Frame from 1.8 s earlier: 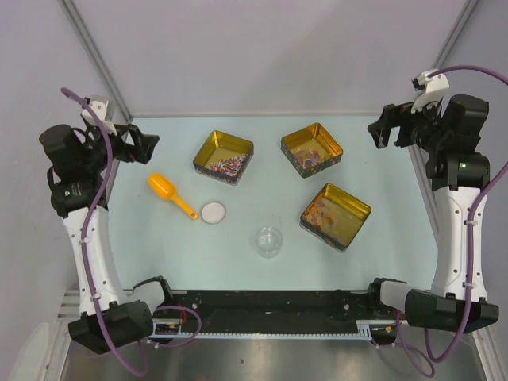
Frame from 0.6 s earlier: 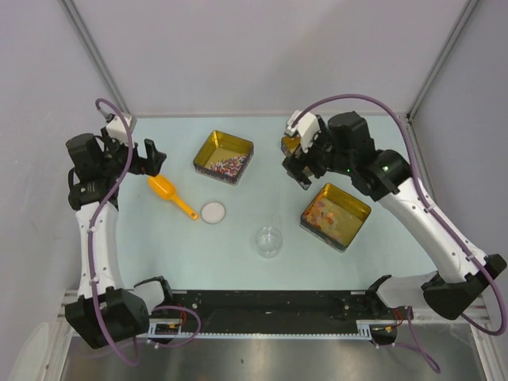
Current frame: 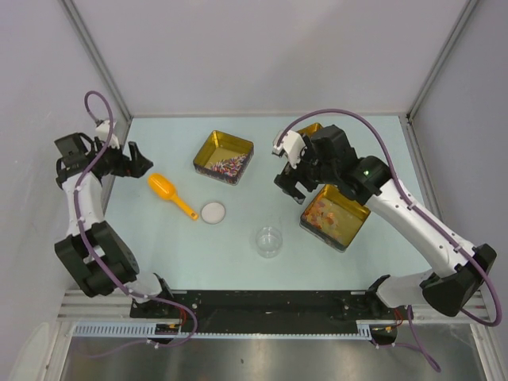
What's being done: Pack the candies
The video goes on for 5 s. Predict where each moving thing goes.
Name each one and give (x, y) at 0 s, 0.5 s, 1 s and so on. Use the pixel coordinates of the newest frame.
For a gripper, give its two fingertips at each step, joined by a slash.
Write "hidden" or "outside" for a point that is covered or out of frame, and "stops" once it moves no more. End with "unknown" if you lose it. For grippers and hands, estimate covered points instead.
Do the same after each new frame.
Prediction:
orange plastic scoop: (170, 194) (170, 194) (170, 194) (170, 194) (171, 195) (176, 195) (174, 184) (189, 169) (204, 154) (221, 153) (222, 154)
robot's left gripper: (131, 159)/(152, 164) (139, 169)/(157, 172) (141, 172)/(157, 174) (147, 176)/(157, 178) (153, 181)/(157, 182) (160, 180)/(161, 180) (151, 167)/(152, 167) (162, 154)/(162, 154) (173, 131)/(173, 131) (199, 145)/(199, 145) (198, 138)/(198, 138)
robot's right gripper: (284, 190)/(299, 163) (290, 194)/(304, 165) (293, 195)/(307, 167) (294, 195)/(307, 167) (294, 195)/(307, 167) (289, 199)/(302, 170) (275, 194)/(287, 164) (247, 176)/(262, 147) (228, 175)/(243, 147) (221, 173)/(232, 150) (233, 167)/(237, 159)

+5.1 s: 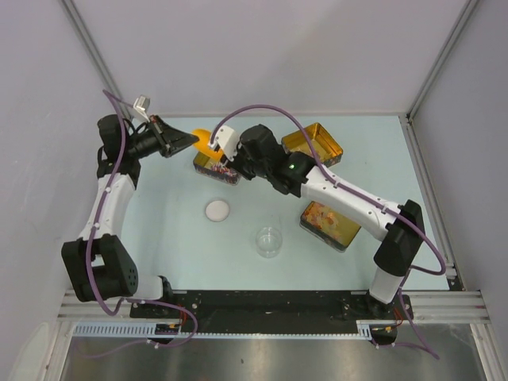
orange plastic scoop: (221, 154) (229, 159) (242, 166) (255, 172) (253, 171) (254, 174) (258, 177) (259, 174) (255, 171) stops
robot's left gripper: (198, 138)/(198, 138) (197, 142)/(200, 135) (217, 148)/(216, 146) (230, 158)/(227, 157) (235, 163)/(234, 163) (237, 165)/(237, 165) (240, 174)/(240, 174) (240, 171)/(240, 171) (236, 168)/(236, 168) stops
robot's right gripper: (234, 165)/(238, 158) (241, 172)/(244, 165) (261, 184)/(263, 176) (268, 183)/(270, 175) (266, 181)/(268, 174) (268, 180)/(270, 172) (269, 183)/(277, 152) (268, 181)/(275, 155) (262, 178)/(267, 161) (261, 177)/(264, 167) (260, 178)/(262, 169)

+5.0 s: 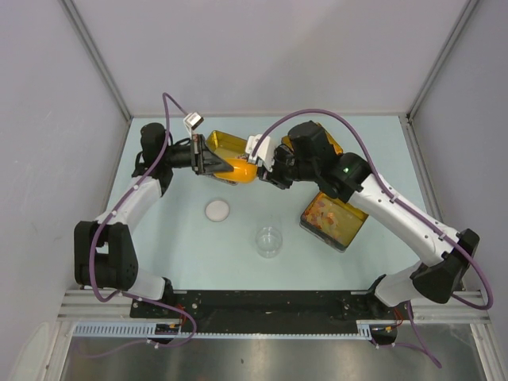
orange plastic scoop: (252, 171) (251, 171) (252, 172) (260, 167) (269, 161) (278, 158) (287, 156) (292, 156) stops
gold tin of multicoloured lollipops: (224, 157) (224, 157) (224, 157) (224, 157) (224, 157) (224, 157) (224, 157) (225, 156) (227, 154) (229, 151) (233, 147)
robot's left gripper: (234, 169)/(234, 168) (234, 169)/(234, 169) (234, 170)/(234, 169) (232, 169)/(231, 167) (211, 159)/(213, 155) (189, 130)/(205, 129) (184, 151)/(203, 151) (190, 168)/(206, 165) (195, 169)/(209, 166) (191, 158)/(206, 156) (196, 157)/(211, 154)
robot's right gripper: (260, 178)/(262, 169) (253, 181)/(256, 168) (256, 180)/(257, 171) (255, 180)/(256, 172) (265, 174)/(267, 166) (289, 161)/(292, 153) (293, 160)/(297, 153) (296, 161)/(300, 153) (297, 164)/(300, 156) stops

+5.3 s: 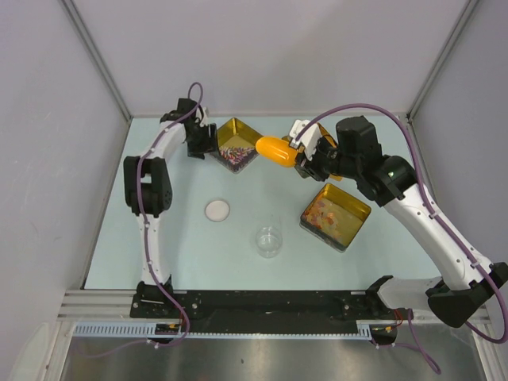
gold tin of multicoloured lollipops: (235, 145) (236, 145) (236, 145) (236, 145) (236, 146) (234, 148) (232, 152) (232, 152) (238, 155) (245, 158) (251, 160)
robot's left gripper: (205, 159)/(220, 156) (209, 155)/(224, 151) (207, 154)/(220, 150) (204, 151)/(216, 148) (208, 151)/(214, 149) (208, 151)/(211, 150) (203, 150)/(206, 150) (205, 147)/(208, 147) (215, 145)/(218, 146) (223, 145)/(227, 147) (229, 149)/(234, 151)

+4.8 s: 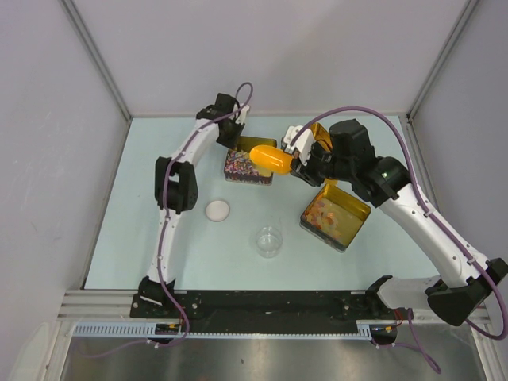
orange plastic scoop: (287, 164) (287, 165) (285, 167) (282, 169) (277, 164) (270, 154) (269, 158) (269, 163) (269, 167) (268, 171) (266, 173)
gold tin of multicoloured lollipops: (251, 160) (251, 160) (251, 161) (250, 162) (246, 166) (249, 169) (250, 171) (251, 173) (252, 176) (250, 178) (247, 180)
robot's left gripper: (229, 147)/(234, 149) (230, 148)/(235, 150) (230, 148)/(234, 150) (233, 152)/(234, 152) (235, 153)/(235, 153) (236, 154)/(236, 154) (236, 156)/(236, 156) (237, 158)/(237, 158) (238, 158)/(238, 158) (237, 164)/(237, 164) (233, 162)/(233, 162)
robot's right gripper: (291, 172)/(295, 164) (291, 173)/(294, 165) (289, 175)/(292, 167) (288, 176)/(291, 168) (286, 171)/(288, 164) (278, 154)/(280, 148) (281, 156)/(281, 149) (278, 157)/(277, 150) (277, 165)/(276, 159) (275, 174)/(274, 168) (273, 175)/(273, 169)

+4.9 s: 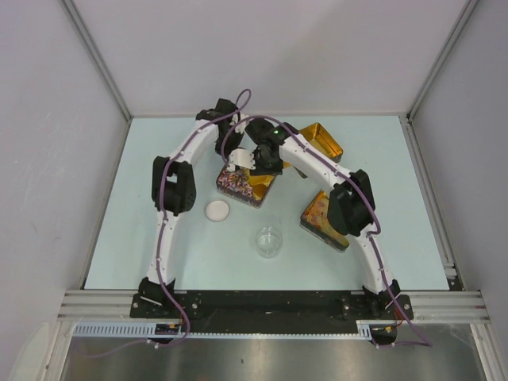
orange plastic scoop: (266, 173) (265, 175) (266, 176) (267, 176) (268, 177) (268, 179) (268, 181) (267, 184) (265, 187) (262, 188) (260, 188)
gold tin of multicoloured lollipops: (247, 179) (247, 182) (248, 183) (248, 183) (250, 183) (251, 183) (249, 187) (245, 191) (242, 192) stops
robot's left gripper: (234, 162)/(234, 162) (234, 165)/(234, 165) (233, 166)/(235, 167) (235, 167)/(235, 167) (237, 167)/(237, 167) (238, 168)/(238, 168) (236, 170)/(236, 170) (232, 174)/(232, 174) (230, 174)/(230, 174) stops
robot's right gripper: (274, 175)/(273, 169) (272, 178)/(271, 172) (274, 178)/(273, 172) (275, 177)/(274, 171) (277, 175)/(276, 169) (277, 179)/(275, 173) (273, 185)/(272, 179) (270, 189)/(270, 184) (267, 192)/(267, 187) (265, 191)/(265, 185) (258, 193)/(259, 187)

